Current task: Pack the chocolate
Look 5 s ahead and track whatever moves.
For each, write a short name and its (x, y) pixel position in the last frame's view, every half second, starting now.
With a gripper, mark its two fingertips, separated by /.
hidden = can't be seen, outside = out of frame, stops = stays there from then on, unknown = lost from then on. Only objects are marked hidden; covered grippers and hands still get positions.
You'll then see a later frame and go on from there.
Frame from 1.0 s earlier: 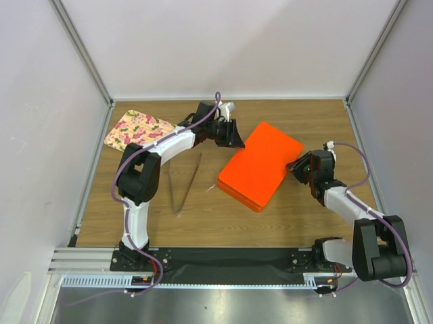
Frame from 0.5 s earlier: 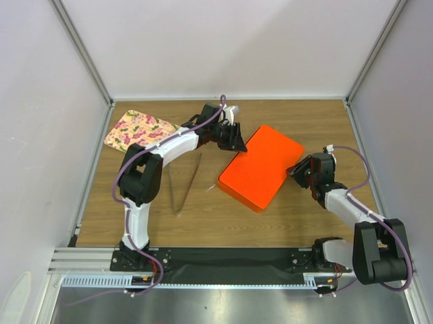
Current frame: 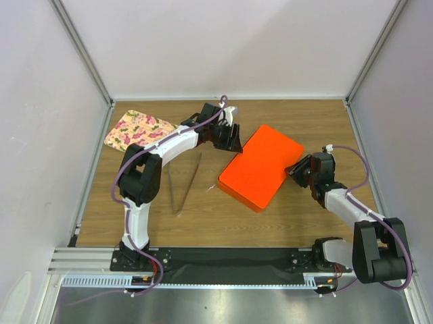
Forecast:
robot's left gripper: (233, 150)/(242, 152) (234, 151)/(243, 153) (235, 155)/(240, 156) (235, 155)/(239, 155) (235, 136)/(240, 136) (232, 170)/(232, 170) (230, 166)/(231, 166) (230, 167)/(231, 167) (229, 163)/(231, 163) (200, 123)/(220, 129) (179, 156)/(199, 162)
robot's right gripper: (286, 169)/(290, 173) (283, 168)/(286, 171) (283, 170)/(285, 172) (283, 169)/(285, 171) (283, 169)/(285, 171) (283, 169)/(285, 171) (292, 158)/(295, 160) (267, 131)/(267, 131) (267, 134)/(267, 134) (275, 126)/(295, 129) (290, 157)/(313, 162)

